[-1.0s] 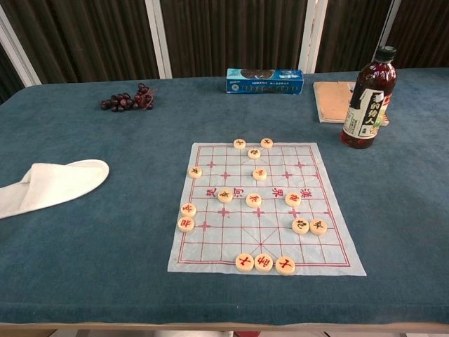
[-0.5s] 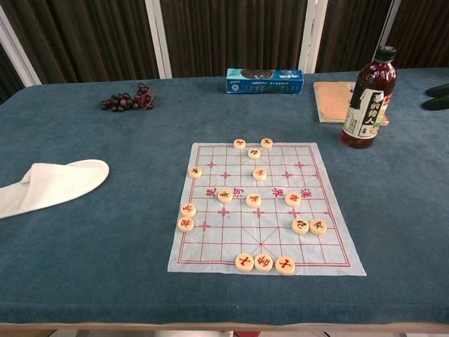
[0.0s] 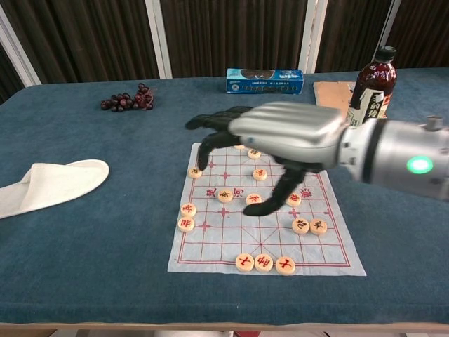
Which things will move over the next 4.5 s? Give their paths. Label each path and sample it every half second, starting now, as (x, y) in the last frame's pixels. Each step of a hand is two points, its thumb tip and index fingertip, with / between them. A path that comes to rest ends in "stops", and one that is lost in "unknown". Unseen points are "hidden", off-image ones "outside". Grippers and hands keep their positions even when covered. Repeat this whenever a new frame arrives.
round wooden xiangqi piece with red elephant character: (186, 224) (186, 224) (186, 224) (186, 224) (188, 227) (199, 187) (224, 183) (225, 189) stops
five-fingered robot hand: (246, 211)/(201, 168) (180, 230)/(159, 205) (196, 227)/(178, 208) (193, 231)/(180, 216) (192, 236)/(182, 221) (201, 197)/(193, 181) (227, 192)/(219, 178) (229, 196)/(216, 182) (230, 187)/(207, 163) outside

